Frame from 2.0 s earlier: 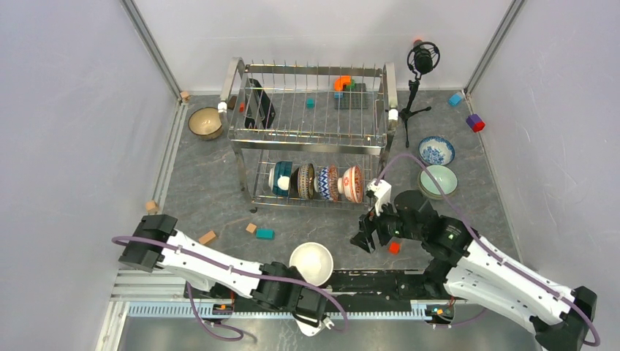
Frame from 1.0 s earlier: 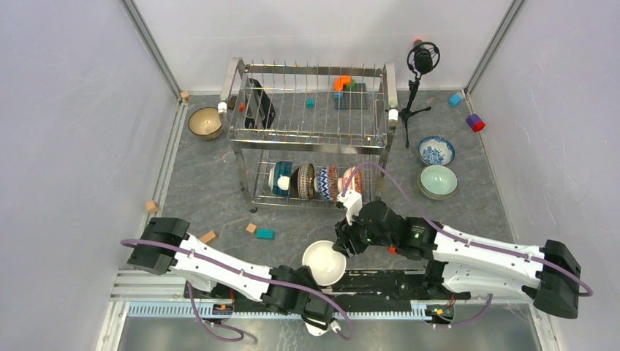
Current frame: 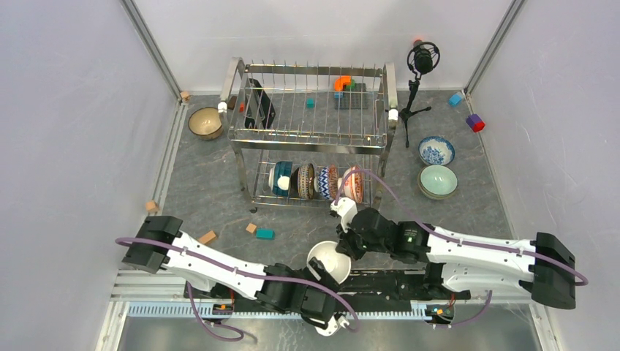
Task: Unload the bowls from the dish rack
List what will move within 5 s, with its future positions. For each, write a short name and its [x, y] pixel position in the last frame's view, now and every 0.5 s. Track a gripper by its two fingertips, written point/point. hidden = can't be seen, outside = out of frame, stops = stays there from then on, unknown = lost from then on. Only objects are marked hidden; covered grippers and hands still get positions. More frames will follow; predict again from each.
white bowl with orange exterior: [328, 263] [335, 256] [341, 251] [342, 249] [339, 250] [338, 252] [337, 253] [324, 248] [301, 239] [266, 216] [240, 192]
robot's left gripper: [321, 263]/[304, 282] [319, 246]/[316, 277] [314, 250]/[335, 271] [309, 248]/[325, 247] [311, 246]/[323, 245] [315, 245]/[321, 244] [319, 246]/[320, 246] [307, 245]/[307, 245] [282, 232]/[282, 232] [244, 214]/[244, 214] [221, 192]/[221, 192]
robot's right gripper: [338, 247]/[338, 247] [351, 242]/[351, 242] [358, 238]/[358, 238] [355, 238]/[355, 238] [351, 240]/[351, 240] [350, 242]/[350, 242] [349, 242]/[349, 242] [339, 246]/[355, 234] [346, 241]/[364, 227] stops

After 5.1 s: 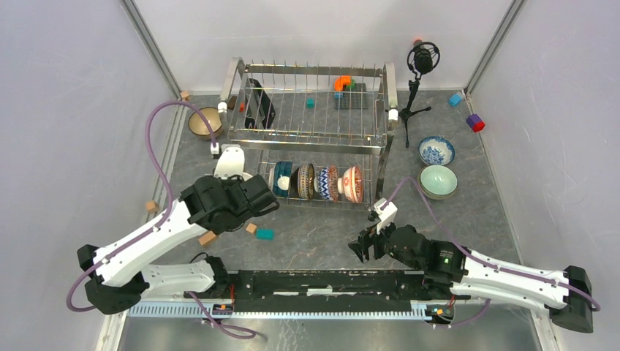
white bowl with orange exterior: [236, 189] hidden hidden [207, 162] stops
robot's left gripper: [219, 191]/[219, 191] [182, 179]/[182, 179] [178, 171]/[178, 171] [198, 172]/[198, 172] [198, 173]/[198, 173] [200, 174]/[200, 174] [199, 184]/[206, 168] [185, 178]/[196, 153] [208, 214]/[224, 192] [229, 210]/[247, 197] [238, 205]/[256, 195]
robot's right gripper: [349, 244]/[366, 230] [346, 245]/[362, 231] [345, 250]/[361, 235] [345, 252]/[361, 238] [345, 253]/[360, 239] [345, 253]/[361, 239] [346, 253]/[362, 239] [353, 243]/[374, 230] [356, 236]/[378, 224] [352, 232]/[374, 218] [349, 205]/[368, 197]

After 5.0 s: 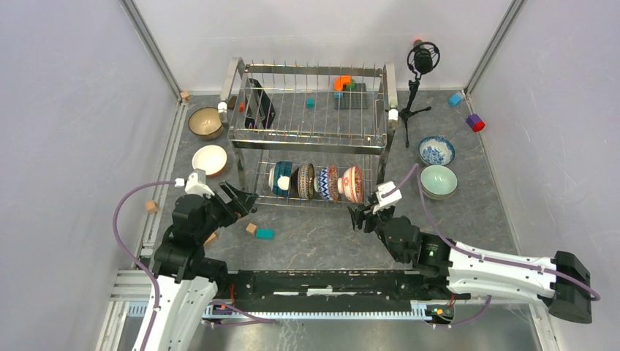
orange and white patterned bowl: [352, 183] [352, 183] [352, 183] [352, 183] [351, 182] [350, 184] [349, 186] [350, 189] [350, 188] [345, 192] [349, 203]
robot's right gripper: [349, 204]/[367, 197] [352, 192]/[367, 189] [348, 193]/[360, 190] [348, 191]/[355, 189] [348, 189]/[351, 188] [352, 190]/[354, 189] [352, 191]/[354, 191] [353, 191]/[353, 191] [354, 186]/[354, 186] [349, 194]/[349, 194] [353, 211]/[353, 211]

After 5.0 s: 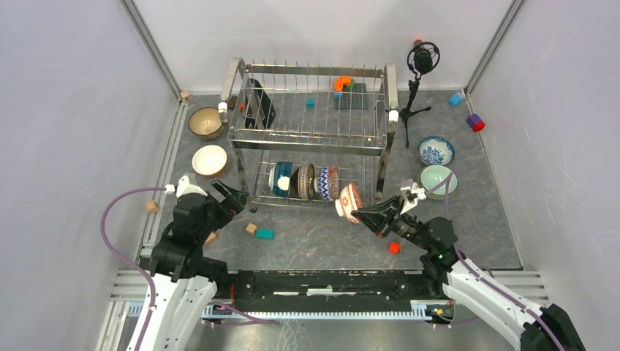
orange and white patterned bowl: [349, 203] [353, 207] [348, 210] [343, 213] [339, 215] [337, 225] [334, 232] [329, 238] [325, 241] [321, 243] [317, 246]
robot's left gripper: [227, 209]/[246, 193] [235, 211]/[253, 197] [249, 214]/[269, 206] [274, 221]/[299, 221] [277, 217]/[302, 216] [284, 209]/[310, 216] [293, 225]/[318, 236] [295, 228]/[318, 239] [298, 233]/[312, 240] [310, 235]/[310, 235] [305, 237]/[305, 237]
robot's right gripper: [352, 210]/[353, 210] [351, 220]/[351, 220] [338, 227]/[338, 227] [338, 227]/[338, 227] [334, 232]/[334, 231] [329, 246]/[329, 245] [328, 251]/[328, 251] [322, 259]/[322, 259] [320, 259]/[320, 259] [318, 260]/[318, 260] [317, 267]/[318, 250]

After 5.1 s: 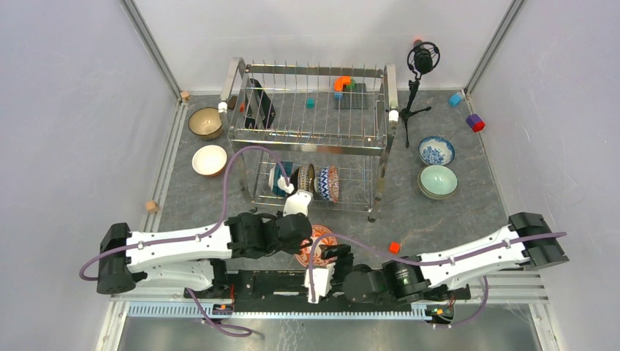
orange and white patterned bowl: [316, 246] [298, 240] [279, 230] [252, 213] [225, 195] [208, 178] [206, 161] [198, 155] [205, 154] stops
robot's left gripper: [301, 239]/[301, 239] [288, 235]/[288, 235] [258, 220]/[258, 220] [234, 210]/[234, 210] [203, 195]/[203, 195] [178, 182]/[178, 182] [189, 171]/[189, 171] [192, 170]/[192, 170] [201, 167]/[201, 167] stops
robot's right gripper: [316, 269]/[320, 245] [322, 271]/[330, 236] [332, 277]/[339, 244] [330, 274]/[339, 244] [323, 280]/[330, 251] [325, 280]/[333, 250] [330, 280]/[338, 251] [330, 284]/[337, 256] [330, 285]/[337, 257] [329, 284]/[337, 257] [331, 279]/[341, 252]

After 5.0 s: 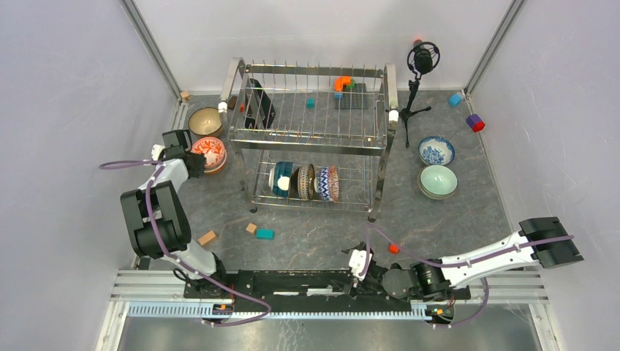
robot's left gripper: [203, 167]/[204, 164] [202, 168]/[204, 159] [200, 168]/[202, 157] [199, 168]/[201, 163] [202, 170]/[202, 170] [202, 170]/[202, 168] [198, 169]/[202, 153] [197, 181]/[208, 160] [202, 199]/[214, 181] [213, 200]/[226, 185] [219, 200]/[233, 186]
robot's right gripper: [331, 279]/[341, 252] [333, 278]/[343, 251] [335, 276]/[346, 249] [336, 275]/[347, 249] [336, 276]/[347, 250] [336, 276]/[347, 250] [337, 275]/[347, 250] [337, 251]/[355, 228] [331, 204]/[349, 192] [325, 191]/[338, 185] [321, 186]/[331, 183]

